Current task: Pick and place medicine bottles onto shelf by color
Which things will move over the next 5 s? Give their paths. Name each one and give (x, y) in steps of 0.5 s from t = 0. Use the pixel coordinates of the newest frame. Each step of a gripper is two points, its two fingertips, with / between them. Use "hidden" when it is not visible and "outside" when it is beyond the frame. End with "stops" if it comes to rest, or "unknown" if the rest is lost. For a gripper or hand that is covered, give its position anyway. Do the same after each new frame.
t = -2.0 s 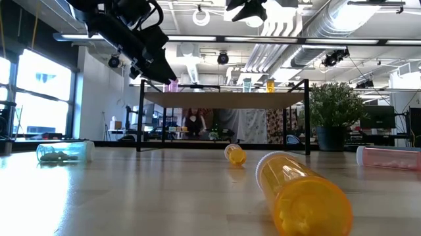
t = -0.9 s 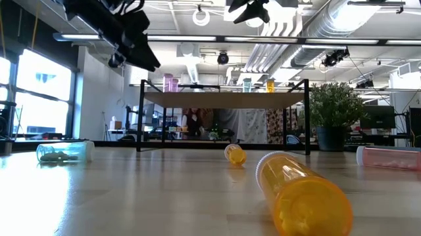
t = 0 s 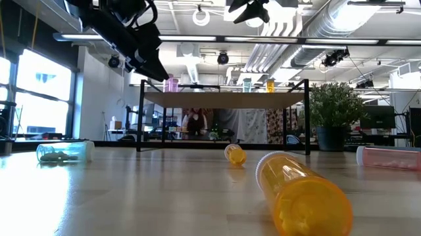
robot's left gripper: (163, 80)/(168, 79) (164, 80)/(169, 78) (162, 72)/(168, 69) (158, 56)/(160, 50) (160, 49)/(160, 42) stops
robot's right gripper: (229, 14)/(234, 23) (229, 14)/(234, 23) (229, 14)/(235, 24) (234, 11)/(241, 22) (252, 17)/(264, 27) (267, 21)/(279, 31) (298, 54)/(310, 64) (234, 80)/(252, 95) (221, 98)/(239, 112) (224, 123)/(243, 134) (223, 136)/(242, 145)

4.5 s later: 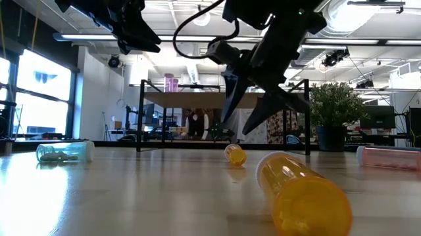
orange pill bottle: (235, 155) (235, 155) (237, 155) (240, 155) (241, 145) (246, 119) (258, 90) (270, 60) (273, 62) (274, 71) (274, 79)
robot's right gripper: (224, 123)/(243, 134) (223, 136)/(242, 145) (226, 152)/(246, 160) (231, 154)/(243, 159) (233, 150)/(245, 155) (233, 102)/(243, 108) (255, 59)/(264, 62) (266, 44)/(274, 44) (274, 63)/(282, 63) (273, 68)/(281, 66) (269, 75)/(277, 74)

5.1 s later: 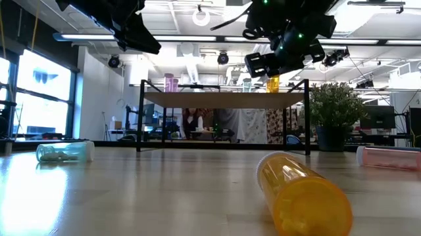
robot's left gripper: (159, 52)/(161, 49) (159, 53)/(160, 49) (159, 53)/(160, 49) (159, 53)/(160, 49) (159, 53)/(160, 49) (159, 52)/(161, 49) (159, 52)/(161, 49) (159, 52)/(161, 49) (159, 52)/(161, 49) (159, 52)/(160, 49) (153, 58)/(152, 50)
robot's right gripper: (269, 76)/(277, 74) (269, 77)/(277, 75) (268, 77)/(275, 75) (268, 77)/(275, 76) (267, 77)/(275, 76) (267, 78)/(275, 76) (264, 79)/(276, 76) (263, 77)/(276, 74) (266, 64)/(279, 64) (264, 38)/(277, 41) (257, 12)/(266, 26)

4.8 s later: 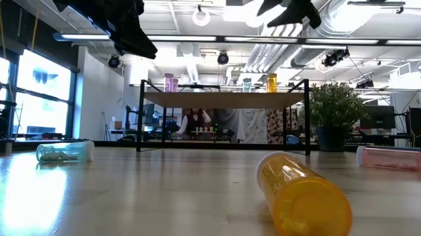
robot's left gripper: (156, 57)/(157, 52) (147, 58)/(144, 48) (138, 46)/(134, 30) (139, 47)/(135, 32) (141, 48)/(138, 34) (141, 48)/(139, 34) (141, 48)/(139, 34) (141, 48)/(139, 34) (141, 48)/(139, 34) (147, 51)/(147, 38) (149, 57)/(148, 47)
robot's right gripper: (257, 16)/(266, 26) (290, 34)/(300, 50) (348, 43)/(359, 59) outside outside outside outside outside outside (403, 25)/(417, 48) outside/(212, 14)

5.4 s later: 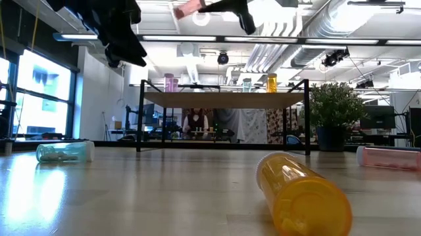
pink pill bottle: (190, 7) (213, 23) (221, 29) (217, 27) (213, 22) (214, 10) (211, 2) (202, 0) hidden hidden hidden
robot's left gripper: (146, 65)/(146, 56) (140, 71)/(142, 63) (163, 45)/(164, 34) (178, 32)/(178, 21) (190, 24)/(190, 8) (205, 16)/outside (207, 5)/outside (207, 8)/outside outside outside outside
robot's right gripper: outside/(199, 10) (221, 19)/(224, 24) (227, 31)/(230, 37) (219, 25)/(222, 33) (217, 13)/(220, 24) outside/(220, 10) outside/(215, 0) outside outside outside outside

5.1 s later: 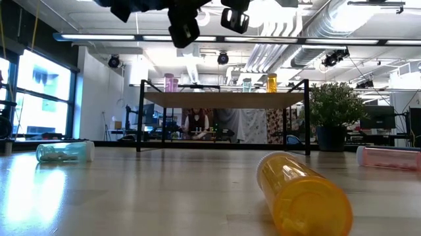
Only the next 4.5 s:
pink pill bottle: hidden hidden hidden hidden hidden (207, 0) (206, 10) (206, 28) (206, 42) (208, 44)
robot's left gripper: outside outside outside outside outside outside (227, 12)/(227, 3) (208, 26)/(213, 22) (209, 38)/(215, 36) (208, 40)/(214, 39)
robot's right gripper: outside outside outside outside outside outside/(204, 3) outside outside outside outside/(226, 9)

